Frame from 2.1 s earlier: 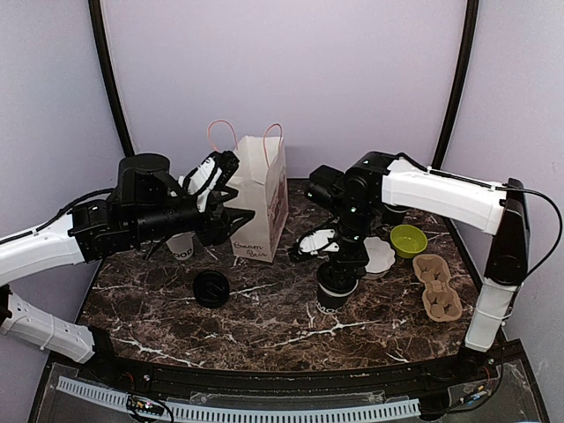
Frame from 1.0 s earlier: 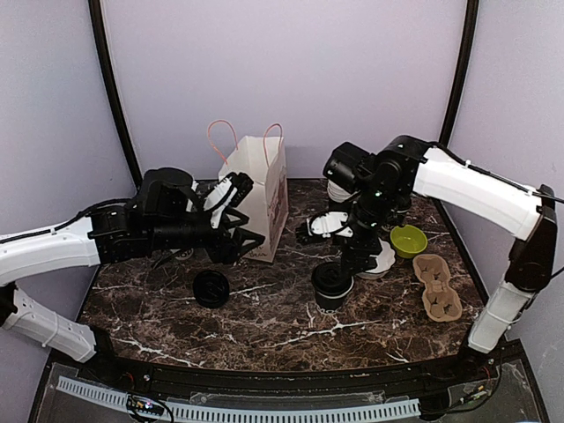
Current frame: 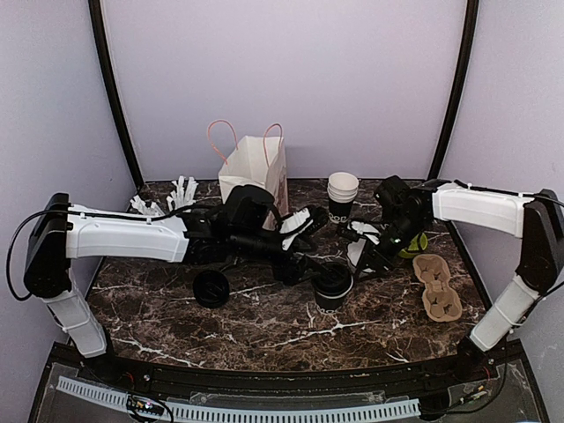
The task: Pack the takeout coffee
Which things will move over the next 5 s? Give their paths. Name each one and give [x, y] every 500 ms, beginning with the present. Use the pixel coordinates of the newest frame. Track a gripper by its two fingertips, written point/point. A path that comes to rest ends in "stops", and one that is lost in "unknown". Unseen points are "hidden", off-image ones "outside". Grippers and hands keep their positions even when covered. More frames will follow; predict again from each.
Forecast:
robot's left gripper: [317, 250]/[326, 273] [323, 256]/[331, 284] [328, 256]/[336, 281] [331, 258]/[338, 281] [330, 259]/[337, 281] [331, 261]/[337, 281] [327, 260]/[336, 280] [311, 239]/[325, 249] [307, 254]/[316, 256] [303, 270]/[313, 271] [305, 274]/[314, 275]
robot's right gripper: [355, 279]/[359, 268] [353, 285]/[356, 275] [359, 285]/[363, 274] [358, 271]/[361, 263] [354, 277]/[356, 274] [351, 274]/[353, 274] [349, 271]/[352, 270] [350, 269]/[354, 266] [353, 265]/[357, 262] [352, 269]/[357, 266] [352, 272]/[356, 269]

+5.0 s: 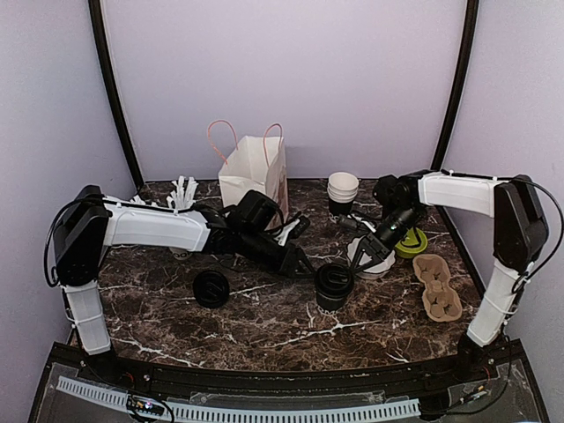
robot's left gripper: [305, 276]/[314, 277] [305, 273]/[315, 274] [306, 276]/[314, 277] [304, 269]/[313, 271] [299, 266]/[314, 272] [297, 286]/[314, 295] [307, 281]/[324, 289] [310, 282]/[324, 290] [310, 281]/[324, 291] [309, 278]/[324, 289] [299, 243]/[316, 259]
robot's right gripper: [351, 272]/[355, 269] [350, 273]/[354, 272] [349, 274]/[353, 274] [351, 269]/[355, 267] [353, 265]/[358, 261] [346, 262]/[351, 258] [343, 265]/[347, 262] [341, 267]/[346, 264] [341, 268]/[345, 266] [341, 265]/[345, 260] [346, 251]/[348, 241]

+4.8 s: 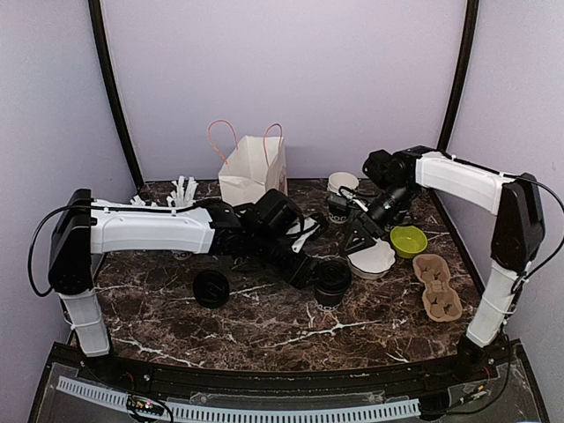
black lidded coffee cup: [331, 283] [331, 285] [330, 285] [330, 286] [328, 285] [325, 285] [325, 286] [325, 286] [338, 264] [365, 218] [370, 206]
robot's left gripper: [304, 267]/[321, 280] [283, 214]/[306, 233] [247, 203]/[276, 220] [233, 196]/[264, 210] [227, 195]/[260, 209] [227, 193]/[259, 207] [223, 192]/[255, 205] [223, 191]/[255, 205] [223, 187]/[256, 201] [228, 182]/[260, 197] [228, 182]/[260, 197]
robot's right gripper: [342, 254]/[345, 247] [350, 261]/[349, 240] [338, 284]/[332, 252] [334, 292]/[327, 262] [335, 292]/[330, 260] [333, 285]/[329, 254] [330, 289]/[327, 259] [329, 288]/[326, 261] [324, 267]/[323, 243] [374, 198]/[383, 180] [367, 207]/[378, 192]

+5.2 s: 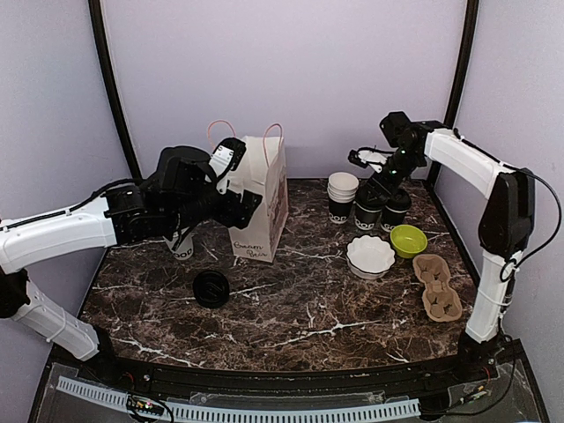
white paper bag with orange handles: [256, 197] [256, 197] [256, 197] [256, 197] [256, 195] [266, 187] [290, 194] [308, 254] [310, 267] stops
robot's left gripper: [228, 183]/[260, 198] [229, 183]/[260, 199] [195, 106]/[230, 110] [204, 150]/[233, 153] [220, 165]/[234, 166] [237, 159]/[238, 159] [258, 160]/[258, 161] [282, 212]/[282, 212] [289, 227]/[290, 228] [283, 217]/[290, 231] [284, 217]/[289, 229]
robot's right gripper: [366, 202]/[378, 188] [363, 210]/[379, 195] [375, 186]/[392, 170] [384, 207]/[401, 189] [384, 207]/[400, 190] [407, 227]/[424, 209] [456, 273]/[473, 260] [443, 279]/[457, 270] [449, 308]/[463, 297] [464, 283]/[478, 272] [455, 273]/[463, 261]

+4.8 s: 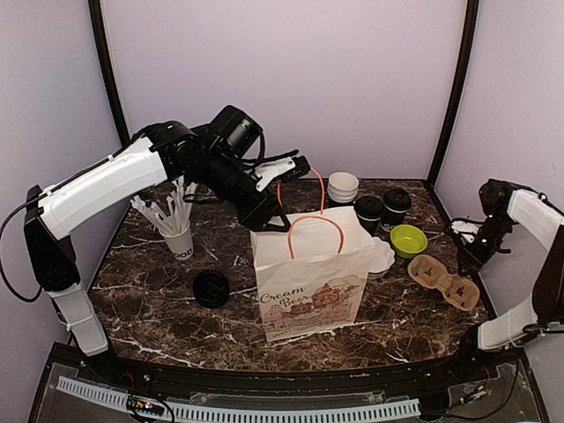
brown cardboard cup carrier: [443, 282] [443, 282] [443, 282] [442, 274] [438, 246] [418, 222] [361, 205] [304, 189] [296, 212] [303, 240] [310, 255]
robot's left gripper: [282, 216]/[289, 230] [283, 217]/[288, 229] [282, 216]/[288, 228] [282, 216]/[287, 228] [282, 215]/[287, 228] [279, 204]/[287, 219] [260, 177]/[272, 197] [230, 151]/[249, 172] [224, 155]/[244, 176] [215, 153]/[235, 173] [219, 156]/[239, 175]
robot's right gripper: [461, 274]/[473, 261] [444, 278]/[450, 268] [441, 281]/[447, 271] [440, 285]/[445, 277] [443, 274]/[446, 268] [420, 200]/[423, 193] [359, 142]/[357, 133] [316, 194]/[311, 185] [307, 218]/[303, 209] [313, 246]/[310, 237] [318, 256]/[315, 246]

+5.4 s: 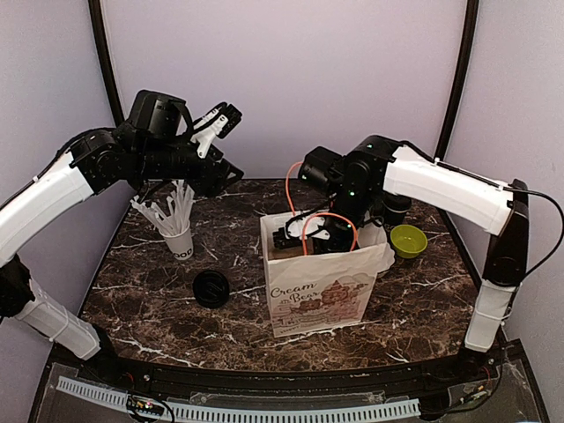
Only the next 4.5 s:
white paper bag with orange handles: [322, 266] [324, 265] [325, 267] [327, 272] [329, 274] [327, 267] [328, 283] [328, 292] [320, 276] [312, 259]
brown cardboard cup carrier: [315, 270] hidden hidden hidden hidden hidden hidden [313, 294] hidden hidden
robot's left gripper: [221, 156]/[241, 175] [224, 163]/[243, 182] [226, 168]/[245, 187] [236, 172]/[252, 193] [274, 184]/[286, 203] [315, 179]/[315, 179] [306, 181]/[307, 182] [333, 250]/[333, 251] [335, 270]/[335, 271] [295, 184]/[296, 184]
robot's right gripper: [320, 273]/[318, 263] [323, 291]/[321, 281] [325, 297]/[321, 277] [326, 278]/[320, 255] [343, 232]/[336, 205] [397, 163]/[401, 144] [395, 159]/[403, 148] [393, 165]/[401, 153] [390, 173]/[397, 163] [391, 174]/[393, 158]

